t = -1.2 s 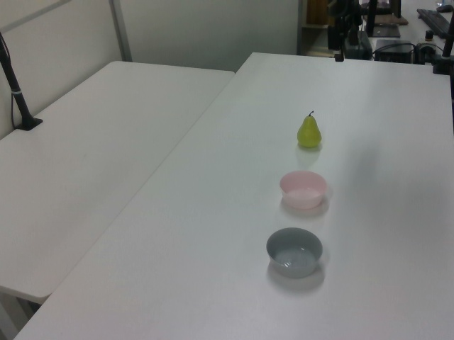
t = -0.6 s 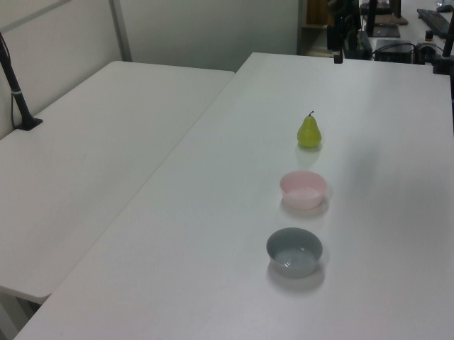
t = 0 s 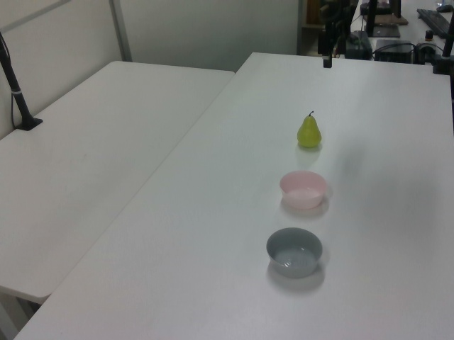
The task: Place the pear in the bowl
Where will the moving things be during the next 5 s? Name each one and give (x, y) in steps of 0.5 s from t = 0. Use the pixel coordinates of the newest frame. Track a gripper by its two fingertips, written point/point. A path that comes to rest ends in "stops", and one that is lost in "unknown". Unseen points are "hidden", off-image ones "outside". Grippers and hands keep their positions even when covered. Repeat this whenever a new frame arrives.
green pear: (309, 132) (309, 132) (309, 132) (310, 132) (310, 126) (315, 101) (320, 76) (305, 108) (302, 142) (302, 162) (300, 179)
gripper: (342, 55)/(329, 67) (329, 75)/(320, 88) (319, 109)/(311, 124) (314, 126)/(309, 143) (313, 130)/(309, 145) (320, 95)/(314, 109) (326, 71)/(320, 84) (307, 106)/(302, 121) (304, 140)/(302, 157) (305, 160)/(303, 178) (303, 171)/(300, 190)

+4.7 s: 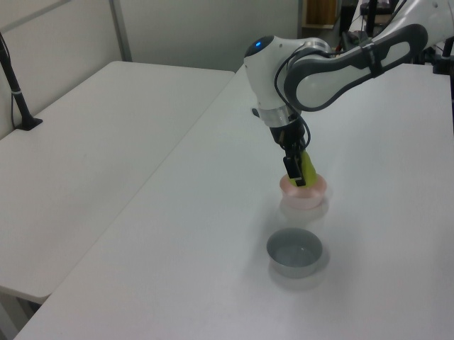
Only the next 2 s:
green pear: (302, 171) (299, 184) stops
gripper: (305, 166)/(302, 184) (302, 174)/(299, 195) (299, 164)/(296, 186) (314, 107)/(309, 125) (333, 73)/(325, 89)

